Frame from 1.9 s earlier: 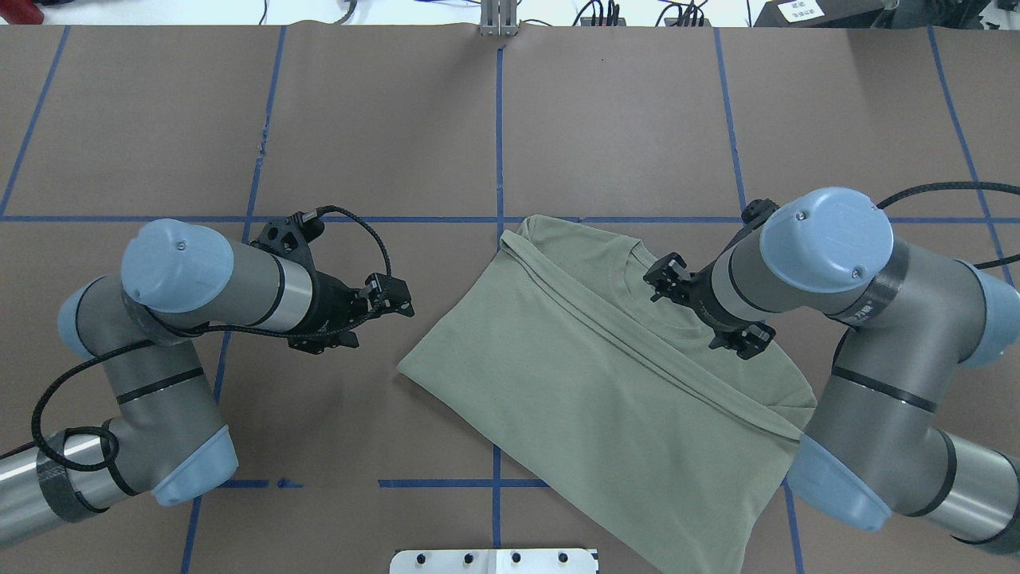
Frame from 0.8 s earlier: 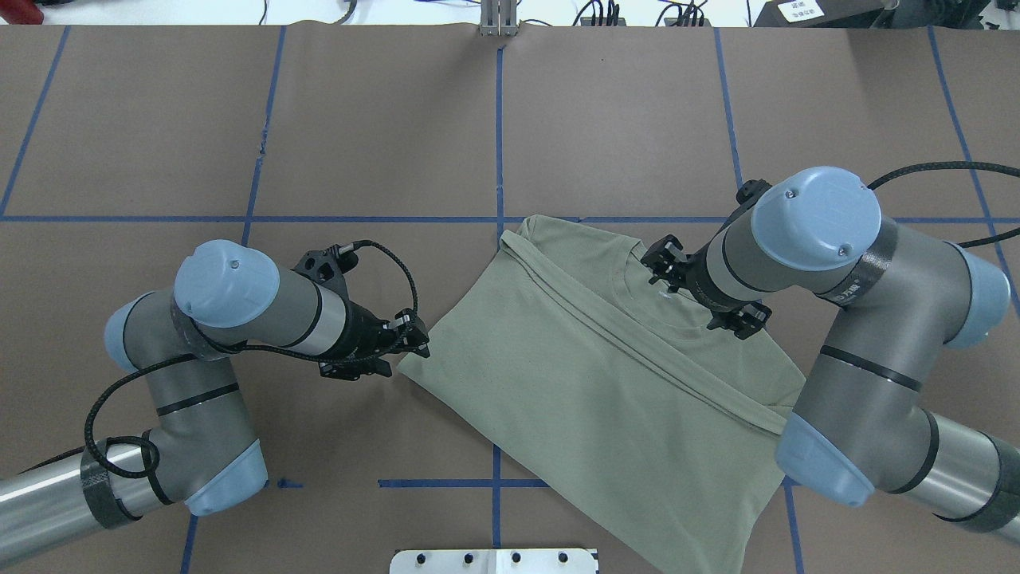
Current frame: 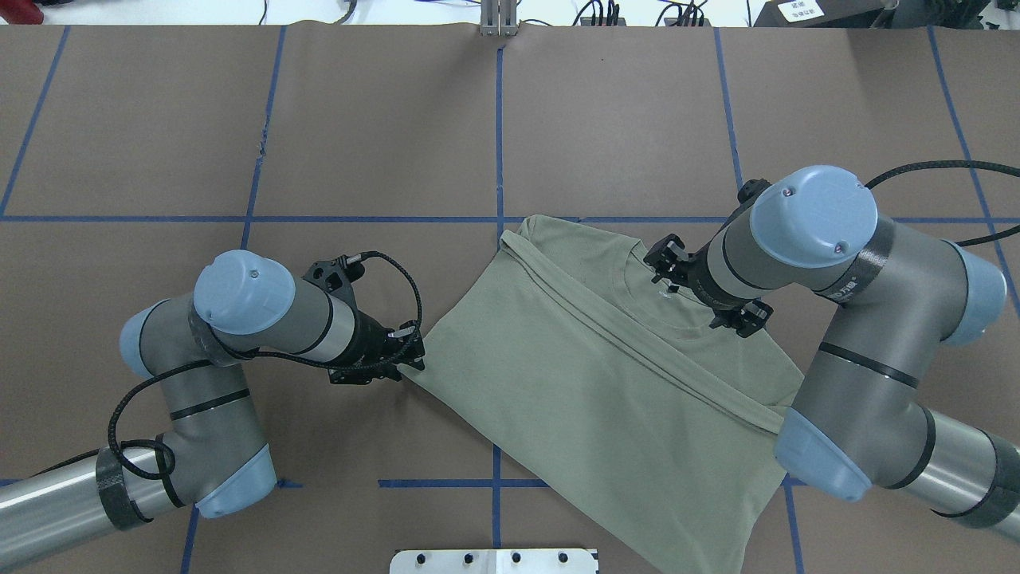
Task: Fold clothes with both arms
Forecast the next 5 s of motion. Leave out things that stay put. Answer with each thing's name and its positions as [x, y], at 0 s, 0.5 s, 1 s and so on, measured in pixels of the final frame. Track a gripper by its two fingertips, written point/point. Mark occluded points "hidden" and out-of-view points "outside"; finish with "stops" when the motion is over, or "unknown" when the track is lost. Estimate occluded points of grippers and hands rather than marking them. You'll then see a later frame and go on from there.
olive green shirt: [622, 386] [615, 381] [574, 353] [545, 307] [520, 266] stops
robot's left gripper: [398, 374]/[421, 363] [404, 365]/[406, 364] [371, 274]/[372, 273] [406, 145]/[407, 144] [412, 106]/[415, 104] [407, 120]/[440, 107] [374, 137]/[408, 125] [344, 154]/[378, 143] [326, 162]/[360, 151] [319, 165]/[353, 155] [319, 166]/[352, 156]
robot's right gripper: [659, 279]/[711, 320] [662, 273]/[715, 314] [663, 271]/[717, 310] [665, 267]/[719, 306] [665, 260]/[718, 299] [669, 257]/[722, 296] [646, 263]/[701, 297] [590, 317]/[652, 329] [573, 373]/[627, 352] [572, 403]/[619, 376] [577, 404]/[609, 383]

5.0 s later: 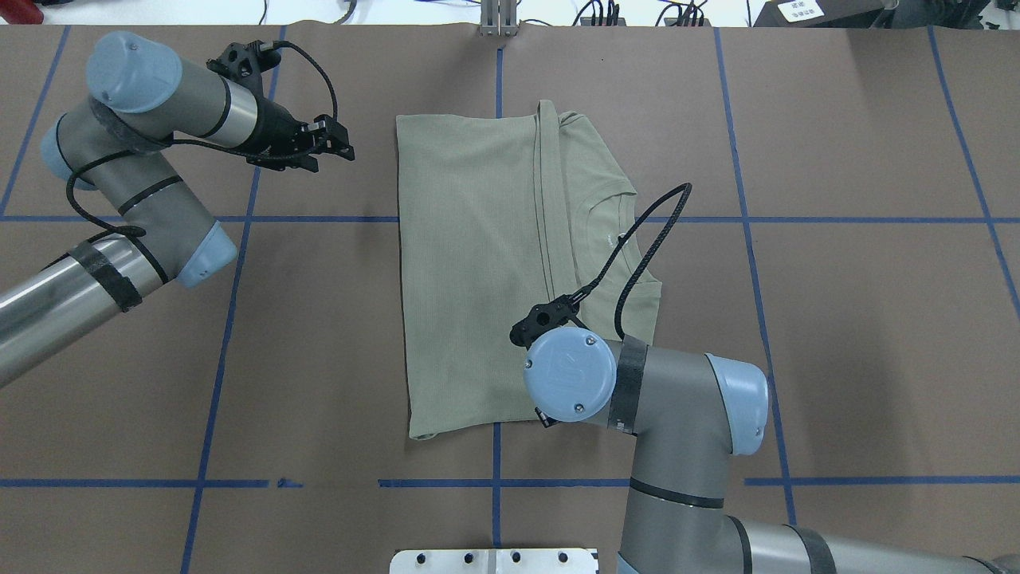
robot's right gripper: [577, 404]/[610, 383] [575, 400]/[599, 385] [578, 403]/[595, 392] [601, 378]/[602, 378] [640, 394]/[641, 393] [645, 411]/[656, 406] [618, 408]/[655, 404] [598, 385]/[632, 403] [615, 372]/[653, 396] [628, 372]/[666, 396] [631, 376]/[662, 395]

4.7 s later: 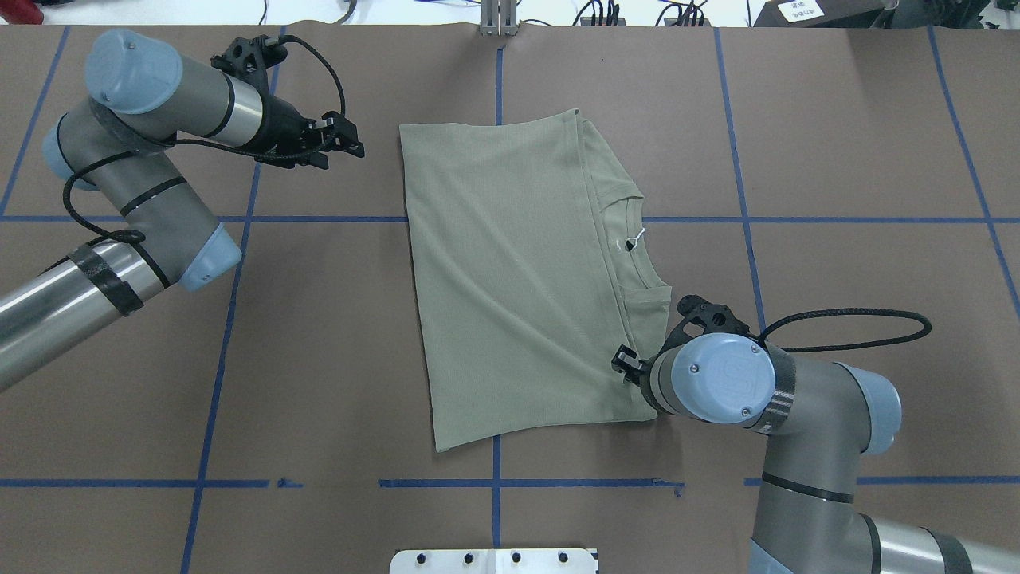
olive green shirt: [531, 276] [531, 276] [530, 276] [529, 277] [527, 283] [527, 288] [528, 289] [528, 289] [528, 289] [527, 291] [521, 312]
robot's left gripper: [329, 163]/[362, 153] [328, 163]/[362, 153] [329, 164]/[362, 153] [341, 199]/[373, 183] [361, 281]/[393, 261] [392, 344]/[425, 323] [407, 402]/[442, 383] [415, 437]/[450, 418] [412, 447]/[444, 430] [430, 440]/[432, 439] [395, 453]/[397, 452]
robot's right gripper: [629, 374]/[666, 396] [633, 378]/[656, 393] [638, 384]/[640, 386] [633, 384]/[636, 386] [623, 401]/[625, 403] [609, 419]/[612, 421] [618, 415]/[620, 417] [623, 413]/[626, 415] [622, 413]/[624, 415] [619, 412]/[622, 415] [610, 429]/[612, 432]

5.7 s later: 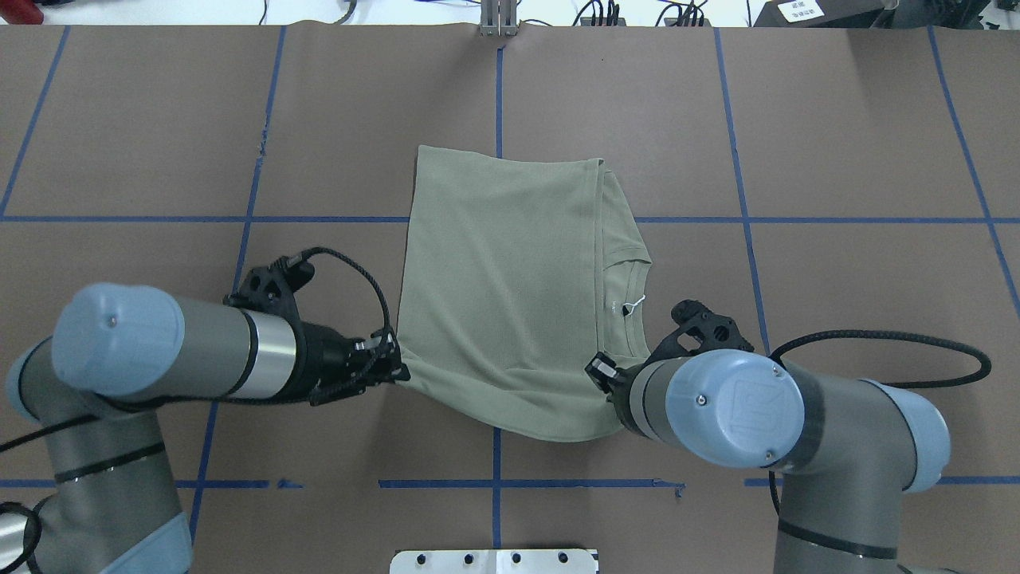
olive green shirt: [520, 293] [520, 253] [520, 237] [520, 230] [521, 224] stops
robot's left gripper: [403, 373]/[404, 372] [393, 230]/[394, 229] [402, 181]/[404, 180] [414, 157]/[416, 156] [412, 146]/[414, 146] [365, 102]/[398, 89] [315, 99]/[365, 90] [213, 100]/[262, 107] [79, 70]/[130, 90] [2, 100]/[58, 123] outside/[18, 184]
robot's right gripper: [614, 394]/[617, 397] [618, 282]/[621, 284] [612, 203]/[614, 205] [609, 176]/[612, 178] [606, 165]/[610, 168] [644, 122]/[680, 133] [693, 93]/[747, 105] [815, 100]/[871, 110] [906, 144]/[963, 149] [967, 174]/outside [989, 197]/outside

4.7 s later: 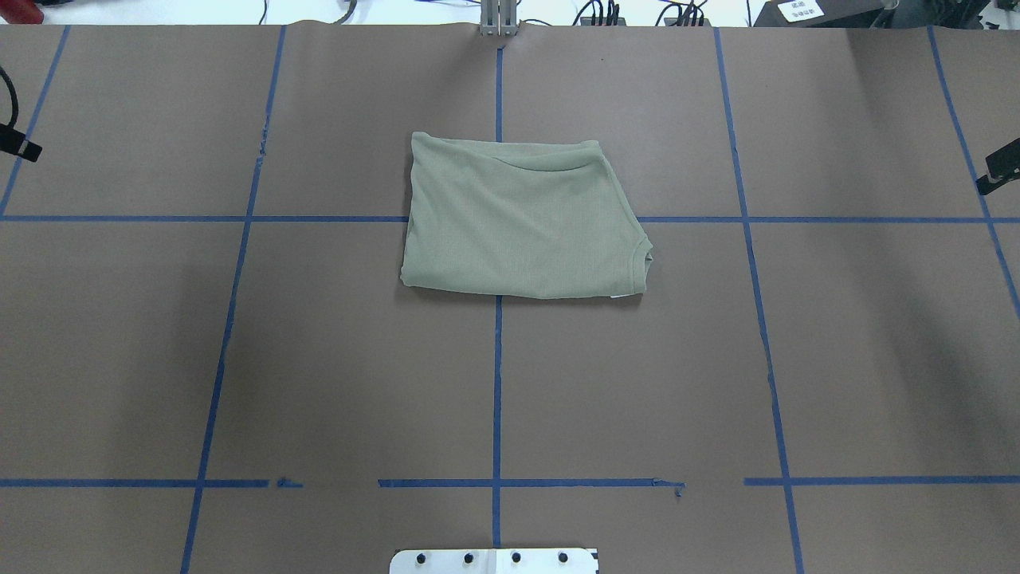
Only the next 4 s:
robot's left gripper: outside/[37, 153] outside/[9, 189] outside outside stops
robot's right gripper: [981, 188]/outside [994, 201]/outside outside outside outside outside outside stops

